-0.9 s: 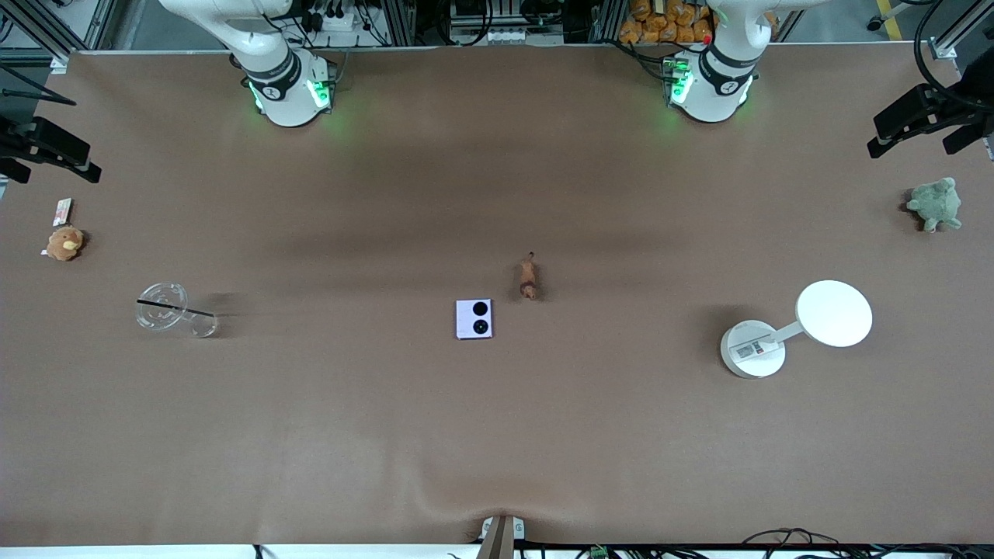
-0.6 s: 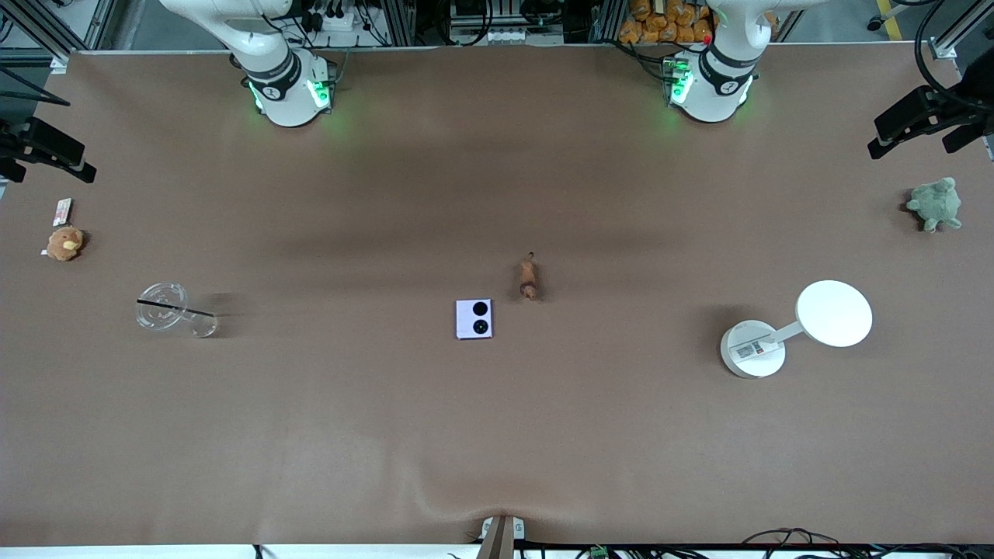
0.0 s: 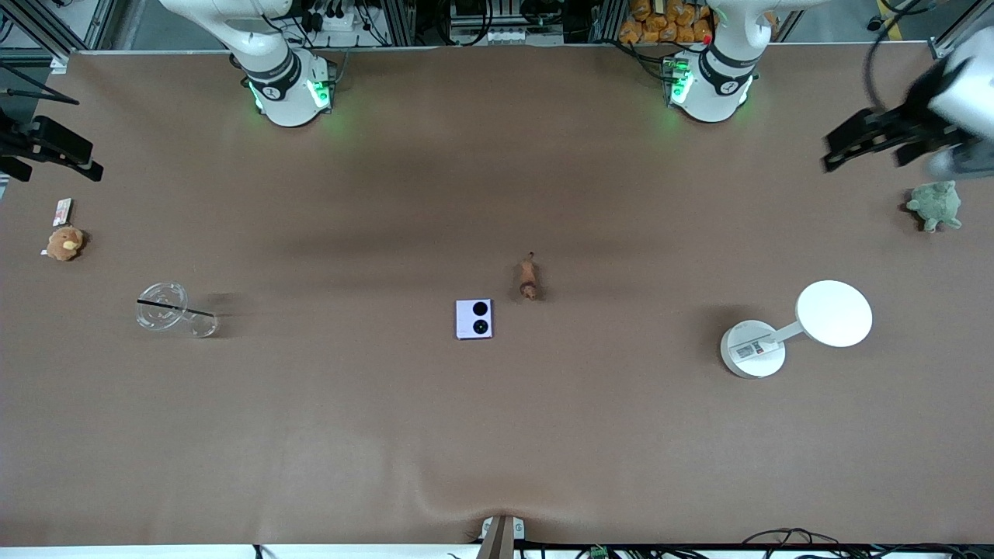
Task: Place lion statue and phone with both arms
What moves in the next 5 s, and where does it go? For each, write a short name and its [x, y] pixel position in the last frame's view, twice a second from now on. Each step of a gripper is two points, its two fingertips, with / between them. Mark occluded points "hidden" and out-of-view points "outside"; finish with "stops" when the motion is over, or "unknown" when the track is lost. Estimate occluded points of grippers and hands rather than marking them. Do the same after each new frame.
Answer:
brown lion statue: [528, 278] [528, 278] [528, 278] hidden hidden hidden hidden hidden hidden hidden [702, 340]
robot's left gripper: [826, 170]/[892, 163] [615, 251]/[669, 242] [511, 272]/[554, 262] [512, 288]/[541, 283] [524, 298]/[540, 296] [603, 333]/[621, 331] [672, 346]/[690, 346] [687, 348]/[704, 348] [687, 352]/[713, 353] [688, 356]/[737, 354] [719, 319]/[777, 313]
robot's right gripper: [34, 176]/[100, 175] [74, 183]/[139, 181] [182, 206]/[241, 207] [235, 235]/[287, 239] [254, 262]/[302, 266] [312, 277]/[357, 286] [413, 313]/[456, 313] [446, 321]/[487, 316] stops

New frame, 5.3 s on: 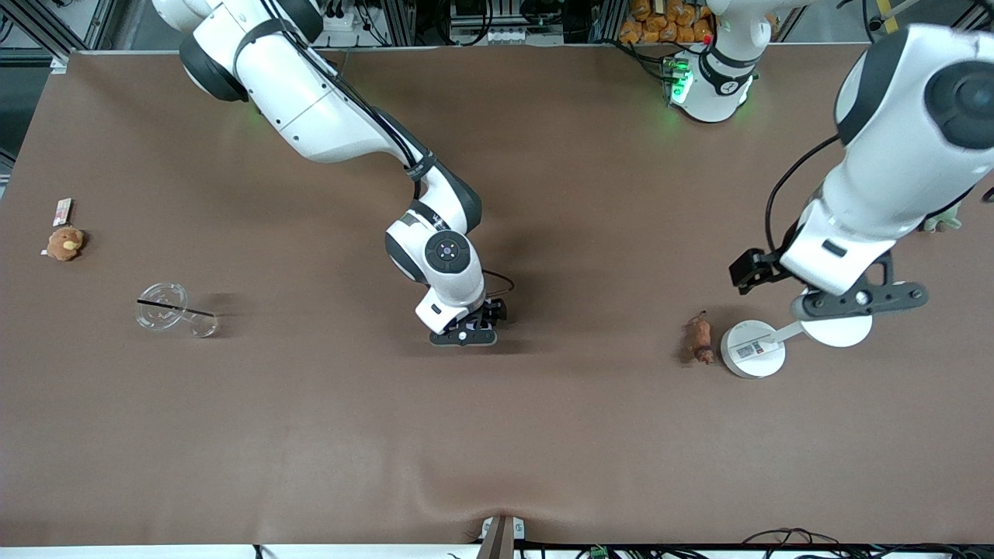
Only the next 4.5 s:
lavender flip phone: [474, 318] [469, 324] [374, 359] [280, 358] [254, 331] stops
robot's left gripper: [744, 291]/[807, 284] [788, 245]/[859, 241] [822, 197]/[892, 194] [839, 146]/[908, 141] [842, 142]/[910, 136] [845, 152]/[912, 144] stops
robot's right gripper: [452, 322]/[491, 321] [450, 327]/[484, 329] [341, 374]/[379, 378] [256, 366]/[293, 365] [234, 331]/[269, 327] [232, 334]/[273, 327] [158, 347]/[212, 340] [82, 300]/[143, 294] [16, 223]/[83, 218] [23, 184]/[87, 182]

